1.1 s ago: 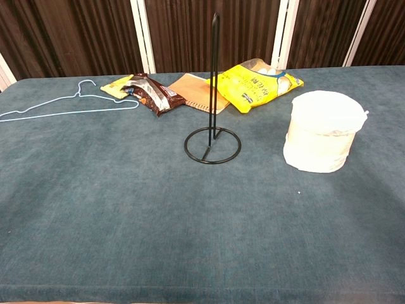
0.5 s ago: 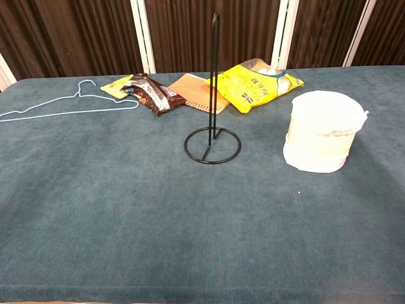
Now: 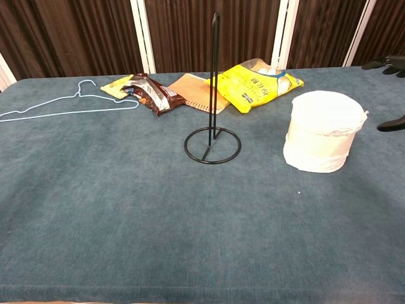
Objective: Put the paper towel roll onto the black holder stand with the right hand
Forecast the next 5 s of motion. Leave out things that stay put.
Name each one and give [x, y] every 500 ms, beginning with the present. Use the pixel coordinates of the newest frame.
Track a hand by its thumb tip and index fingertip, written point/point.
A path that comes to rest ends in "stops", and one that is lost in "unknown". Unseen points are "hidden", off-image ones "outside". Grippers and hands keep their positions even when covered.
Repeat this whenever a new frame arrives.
white paper towel roll: [323, 130] [323, 130] [321, 130] [319, 116] [311, 44] [271, 4] [230, 0] [221, 0] [222, 21] [224, 55] [220, 117]
right robot hand: [378, 128]/[362, 67] [346, 134]/[334, 83] [327, 143]/[320, 91] [324, 125]/[324, 77] [324, 43]/[332, 24] [282, 0]/[292, 0] [233, 0]/[244, 0] [222, 0]/[234, 0] [220, 23]/[232, 3] [220, 60]/[232, 9] [228, 67]/[232, 12]

